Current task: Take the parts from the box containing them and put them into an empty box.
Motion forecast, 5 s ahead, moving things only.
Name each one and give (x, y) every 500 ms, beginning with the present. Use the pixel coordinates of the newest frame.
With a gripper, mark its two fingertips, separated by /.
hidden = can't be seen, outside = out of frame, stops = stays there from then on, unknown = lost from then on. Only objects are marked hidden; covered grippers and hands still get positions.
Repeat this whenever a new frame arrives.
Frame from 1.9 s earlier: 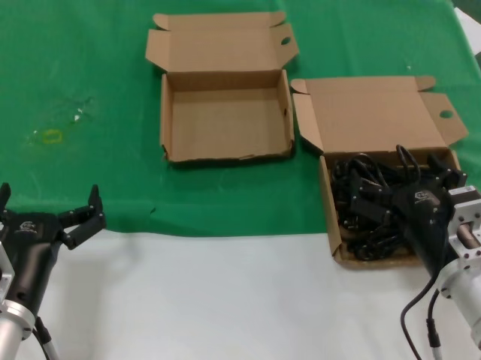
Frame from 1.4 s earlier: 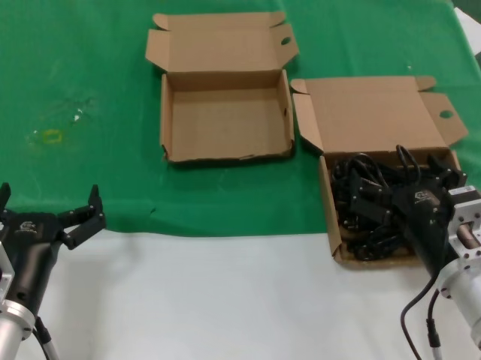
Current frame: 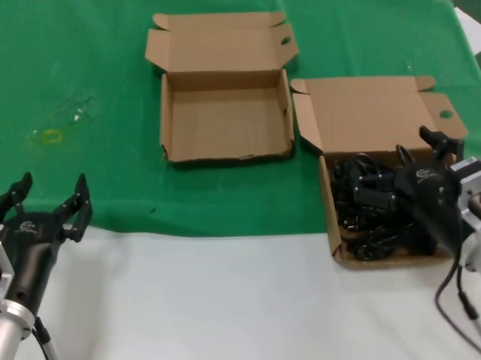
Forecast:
robot's left gripper: (22, 183)/(78, 182) (38, 179)/(65, 179) (47, 178)/(56, 178) stops
robot's right gripper: (352, 164)/(422, 132) (355, 188)/(401, 130) (388, 208)/(401, 138) (401, 224)/(393, 152) (422, 210)/(413, 140) (418, 201)/(409, 132) (409, 192)/(401, 128) (408, 188)/(402, 137) (402, 177)/(398, 147) (403, 171)/(401, 160) (404, 171)/(404, 164)

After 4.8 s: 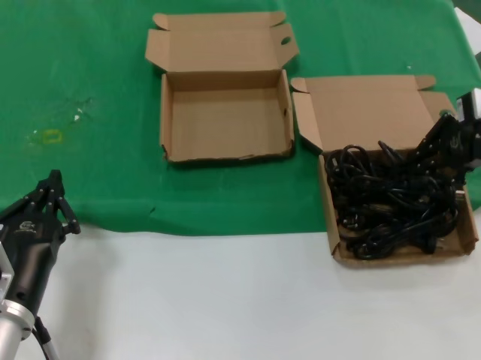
bundled black power cable: (371, 171) (370, 171) (370, 171) (368, 171) (367, 172) (369, 170) (365, 156) (344, 128) (293, 121) (249, 117) (228, 111)
robot's right gripper: (403, 171)/(403, 164) (403, 168)/(402, 160) (399, 175)/(398, 154) (395, 178)/(393, 155) (395, 177)/(394, 165) (398, 167)/(397, 160) (399, 146)/(399, 139) (369, 116)/(369, 108) (313, 107)/(313, 100) (266, 103)/(266, 96) (248, 95)/(248, 88)

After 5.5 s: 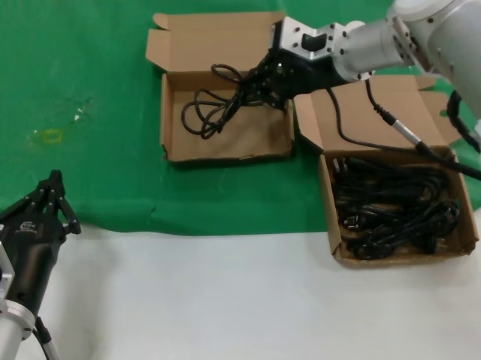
bundled black power cable: (225, 101) (224, 108) (225, 120) stops
robot's left gripper: (49, 178)/(54, 178) (49, 178)/(54, 178) (49, 178)/(54, 178) (49, 178)/(55, 178) (45, 178)/(58, 178) (32, 181)/(70, 180) (16, 186)/(82, 184) (6, 189)/(88, 187) stops
robot's right gripper: (244, 88)/(245, 81) (240, 91)/(241, 85) (244, 90)/(246, 81) (241, 91)/(247, 63) (241, 101)/(251, 53) (227, 126)/(251, 66) (229, 142)/(268, 89) (255, 152)/(306, 112) (300, 162)/(363, 134) (356, 172)/(428, 156) (363, 173)/(436, 158)

